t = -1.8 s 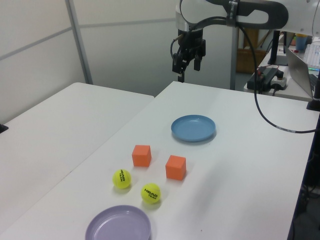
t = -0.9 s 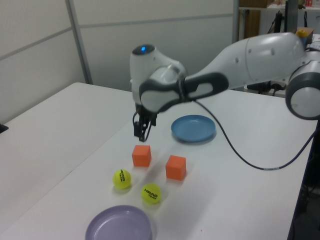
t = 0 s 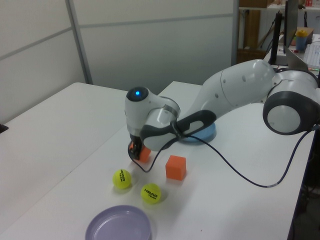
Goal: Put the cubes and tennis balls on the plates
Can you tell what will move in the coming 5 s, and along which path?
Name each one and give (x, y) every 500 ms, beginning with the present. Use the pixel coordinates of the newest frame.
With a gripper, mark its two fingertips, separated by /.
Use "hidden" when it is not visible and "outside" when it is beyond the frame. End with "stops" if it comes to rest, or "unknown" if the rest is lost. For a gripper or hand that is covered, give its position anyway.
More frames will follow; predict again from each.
orange cube: (141, 151) (159, 118) (181, 123) stops
orange cube: (176, 167) (176, 167) (176, 167) (176, 167) (176, 167) (175, 167) (180, 147) (194, 122) (199, 128) (195, 128) hidden
gripper: (149, 145)/(142, 156) (170, 113)/(162, 123) (191, 107)/(180, 121) (177, 115)/(167, 130) (179, 142)/(171, 160) (184, 154)/(179, 174) (181, 142)/(176, 155) (203, 116)/(197, 127) (193, 108)/(182, 123) (150, 136)/(140, 153) (131, 157)/(123, 177)

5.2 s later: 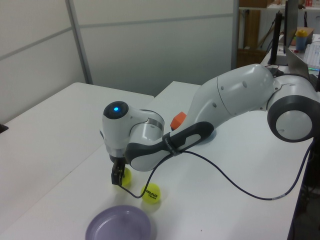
yellow tennis ball: (122, 176) (117, 175) (117, 194) (120, 211) (120, 219) (122, 219) (121, 219) (121, 219) (121, 219) hidden (118, 217)
yellow tennis ball: (151, 194) (151, 194) (151, 194) (151, 194) (150, 193) (144, 190) (143, 188) (143, 188) (131, 190) (127, 212) (129, 229)
gripper: (130, 161)/(123, 181) (124, 164)/(119, 178) (122, 178)/(117, 194) (124, 183)/(113, 207) (156, 159)/(151, 180) (162, 169)/(159, 191) (147, 173)/(144, 195) (145, 177)/(143, 192) (131, 176)/(129, 192) (125, 200)/(123, 219) (126, 202)/(120, 230)

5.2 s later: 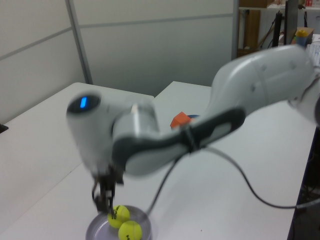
gripper: (123, 183)/(113, 210) (157, 109)/(142, 125) (186, 81)/(170, 93) (217, 64)/(199, 74) (227, 55)/(208, 65) (227, 57)/(208, 67) (224, 59)/(205, 68) (225, 54)/(206, 64) (219, 61)/(202, 71) (216, 63)/(199, 74) (215, 64)/(198, 75)

